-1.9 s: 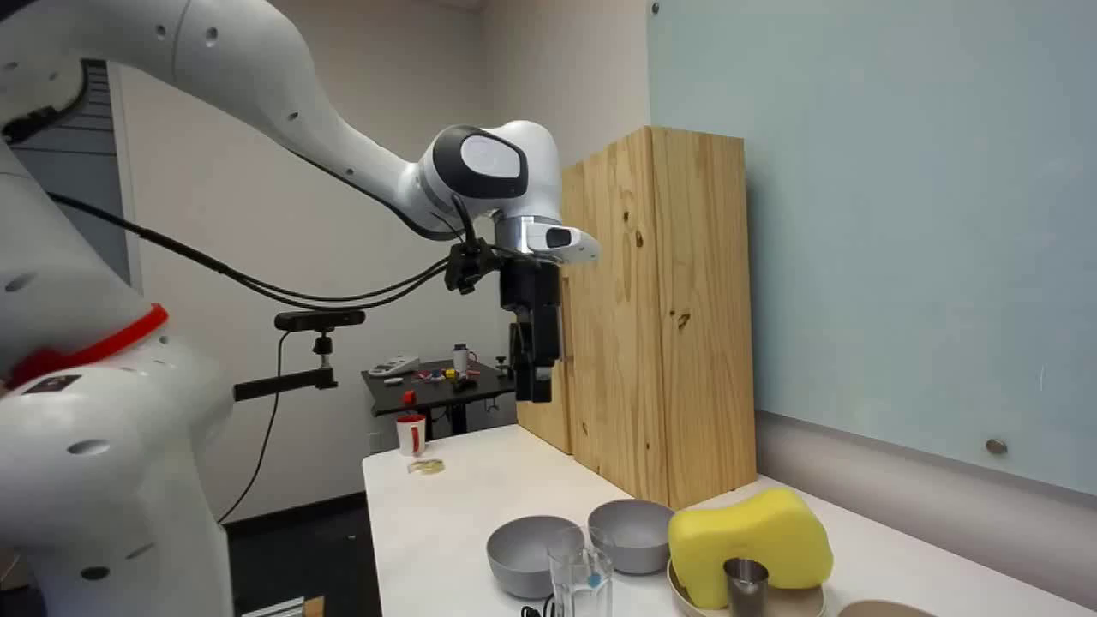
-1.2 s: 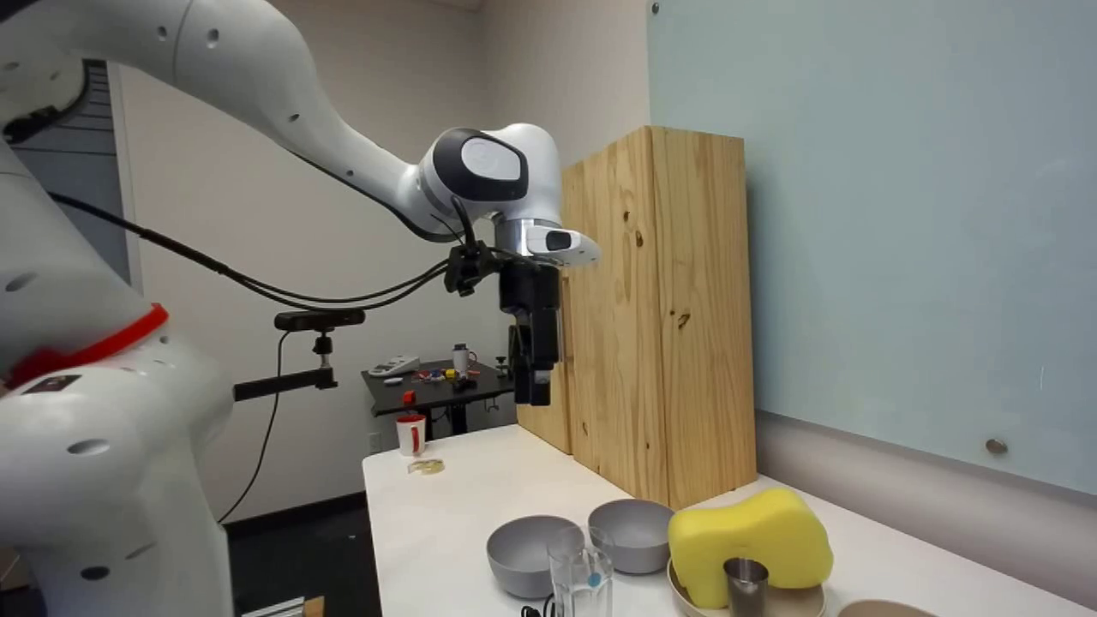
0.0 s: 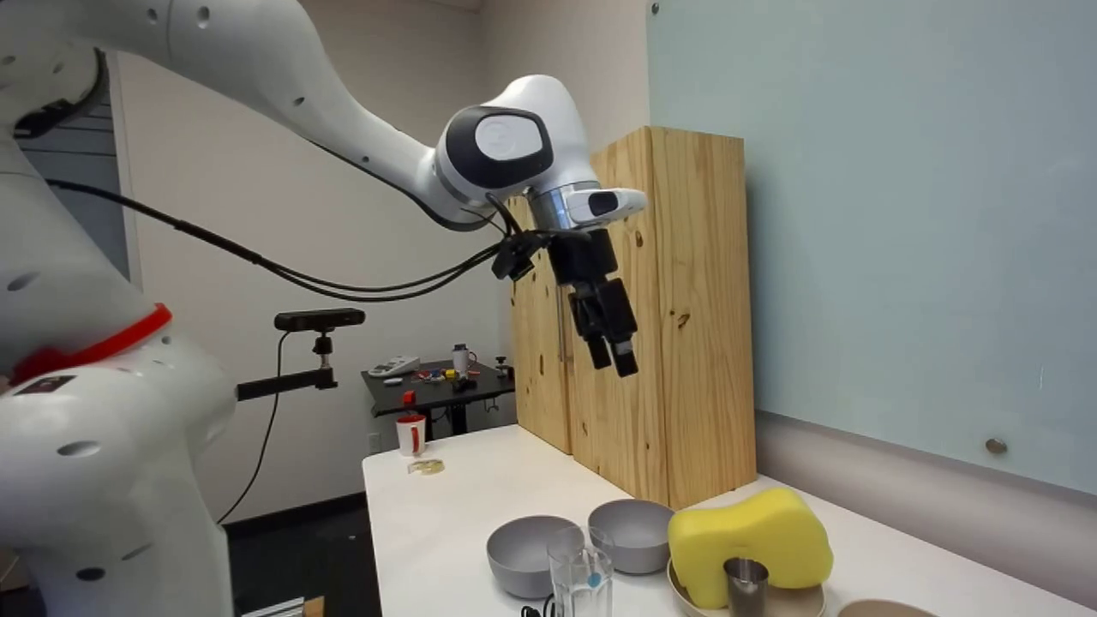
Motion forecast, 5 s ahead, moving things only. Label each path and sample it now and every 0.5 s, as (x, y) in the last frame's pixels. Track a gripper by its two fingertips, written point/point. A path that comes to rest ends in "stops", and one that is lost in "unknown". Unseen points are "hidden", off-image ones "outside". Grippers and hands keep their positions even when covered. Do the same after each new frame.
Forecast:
gripper: (632, 371)/(608, 365) (690, 404)/(654, 382) (649, 420)/(617, 395) (644, 446)/(611, 421) (654, 462)/(623, 437) (658, 503)/(634, 472) (648, 534)/(629, 498) (641, 564)/(627, 524) (634, 570)/(629, 549) (627, 560)/(626, 558) (638, 576)/(630, 549)

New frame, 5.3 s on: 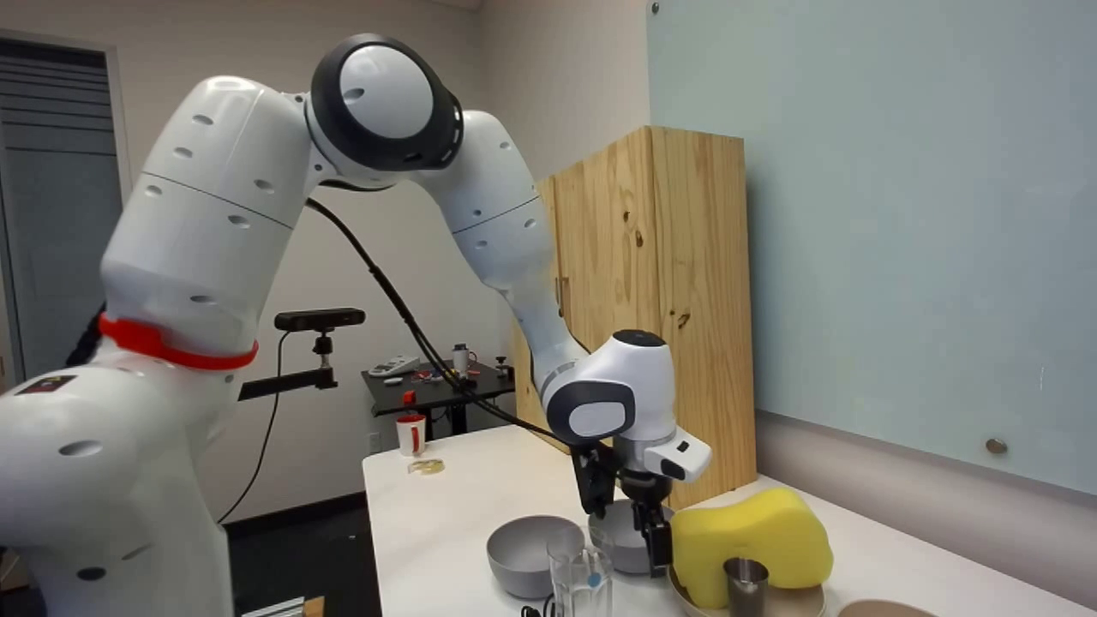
gray bowl: (633, 535) (633, 535) (633, 535) (633, 535) (633, 536) (627, 533) (617, 524) (616, 498) (608, 471) (576, 452) (549, 458)
gray bowl: (535, 555) (535, 555) (535, 555) (535, 555) (535, 555) (525, 560) (506, 569) stops
gripper: (658, 572)/(641, 530) (665, 553)/(645, 512) (657, 543)/(638, 505) (652, 559)/(633, 520) (641, 571)/(629, 544) (632, 557)/(630, 553) (634, 548)/(633, 546) (645, 526)/(643, 524) (626, 484)/(625, 482) (597, 458)/(596, 457) (584, 464)/(582, 463)

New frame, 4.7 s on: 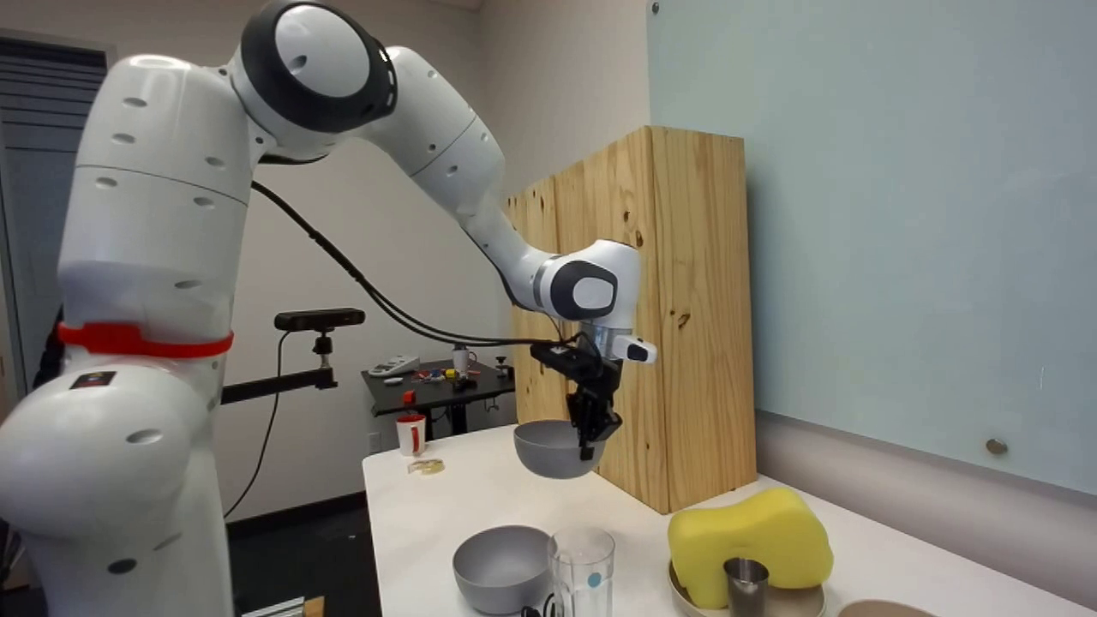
gray bowl: (559, 449) (541, 465) (521, 459) (516, 471) (504, 491) (491, 512) (481, 531) (487, 539) (491, 542) (493, 539) (495, 534)
gripper: (588, 457)/(586, 456) (584, 469)/(582, 468) (570, 458)/(568, 457) (571, 467)/(568, 466) (550, 487)/(548, 487) (530, 520)/(527, 520) (540, 524)/(537, 524) (554, 527)/(551, 527) (543, 540)/(540, 540) (546, 535)/(543, 535) (551, 519)/(548, 519)

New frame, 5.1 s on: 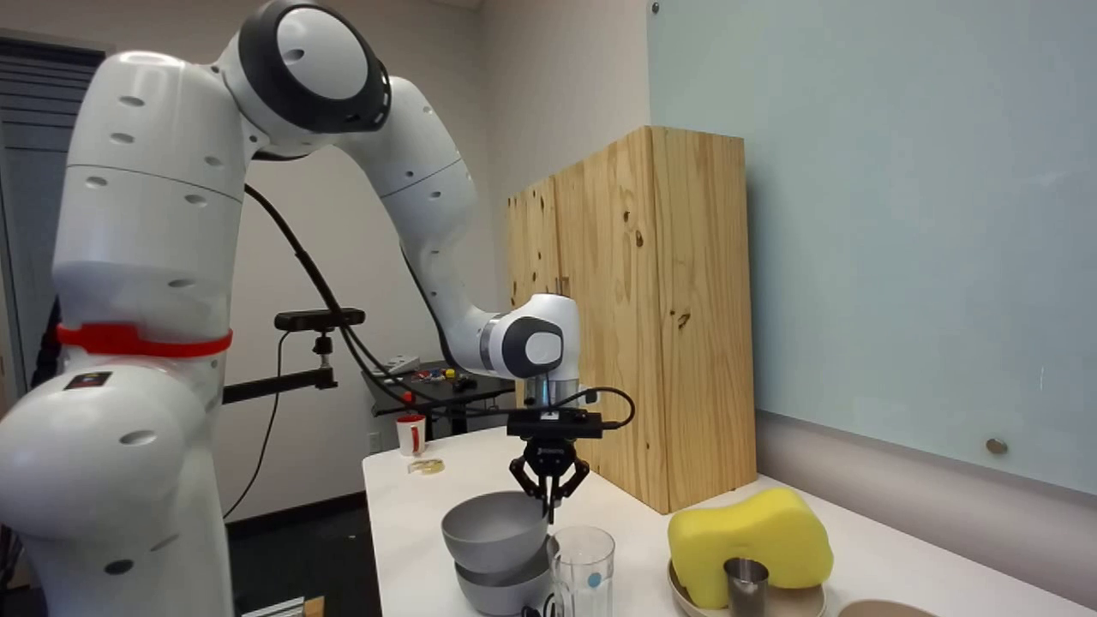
gray bowl: (495, 533) (497, 530) (502, 535) (512, 562) stops
gripper: (551, 519)/(549, 519) (553, 516)/(551, 516) (558, 523)/(555, 523) (566, 526)/(545, 525) (590, 504)/(541, 504) (618, 460)/(566, 458) (677, 432)/(621, 428) (686, 437)/(637, 429) (677, 443)/(634, 434) (680, 440)/(637, 431) (759, 419)/(711, 411)

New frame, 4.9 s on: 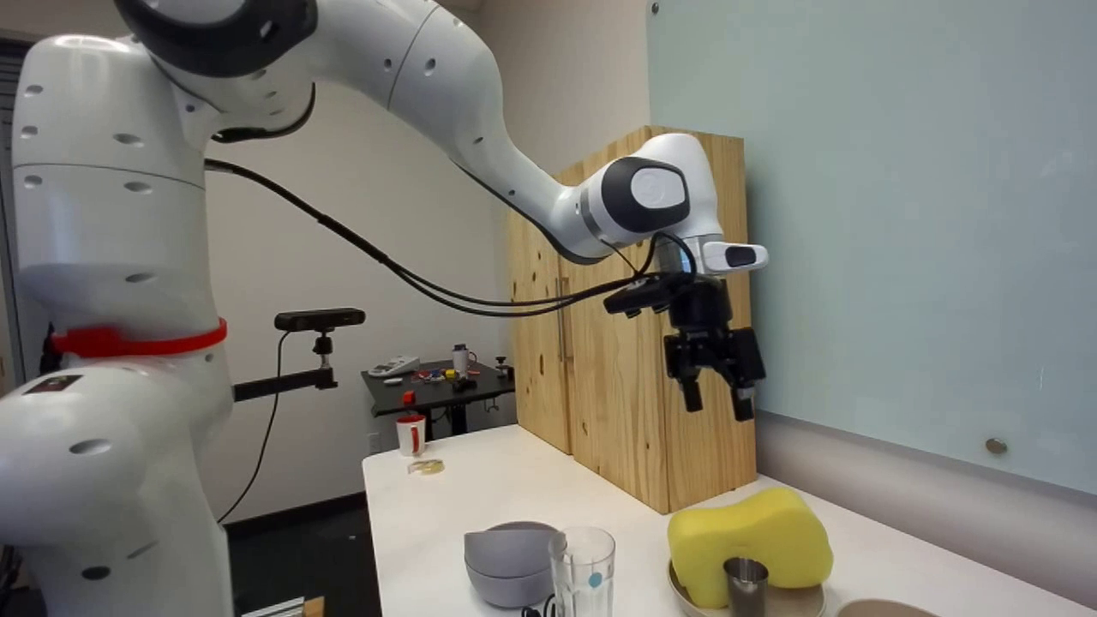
gripper: (748, 418)/(700, 411) (805, 430)/(755, 418) (884, 469)/(825, 444) (907, 514)/(850, 473) (954, 564)/(891, 511) outside/(946, 577) outside/(979, 600) outside outside outside outside

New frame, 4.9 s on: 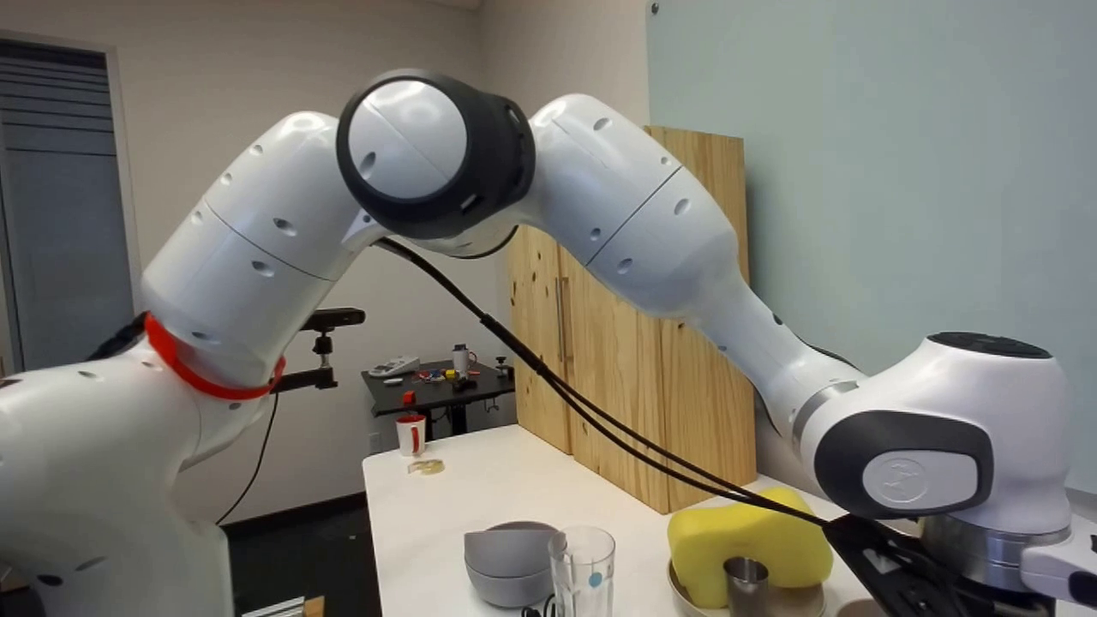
blue bowl: hidden hidden hidden hidden hidden hidden (1028, 613) (988, 605) (962, 600) (961, 614) (951, 615)
gripper: outside outside outside outside outside outside (964, 588)/(959, 585) (919, 557)/(914, 555) (897, 553)/(893, 551) (905, 586)/(901, 584) (892, 584)/(888, 581)

